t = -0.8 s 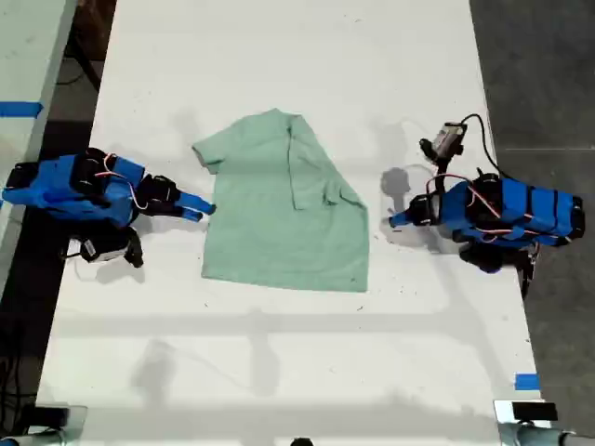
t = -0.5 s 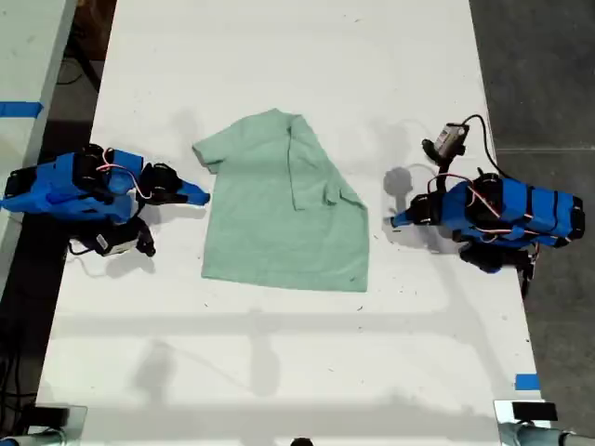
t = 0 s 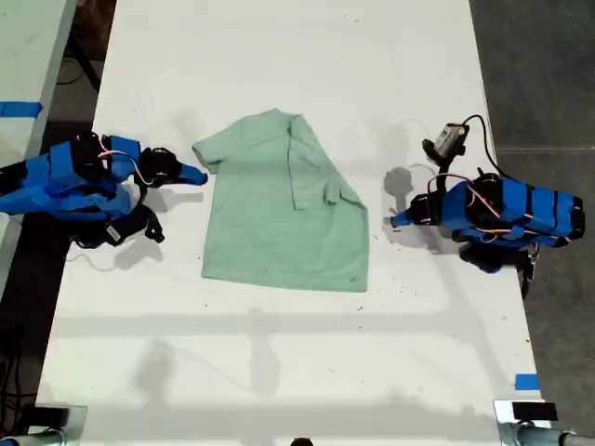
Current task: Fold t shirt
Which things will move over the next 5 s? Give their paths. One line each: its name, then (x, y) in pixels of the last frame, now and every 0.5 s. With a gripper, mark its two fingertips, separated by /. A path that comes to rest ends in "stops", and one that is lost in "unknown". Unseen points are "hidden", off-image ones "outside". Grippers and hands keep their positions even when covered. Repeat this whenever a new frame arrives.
robot's left gripper: (207, 182)/(207, 182) (197, 137)/(209, 136) (201, 138)/(202, 138) (244, 138)/(244, 138) (275, 163)/(278, 162) (217, 148)/(217, 148) (213, 195)/(213, 195) stops

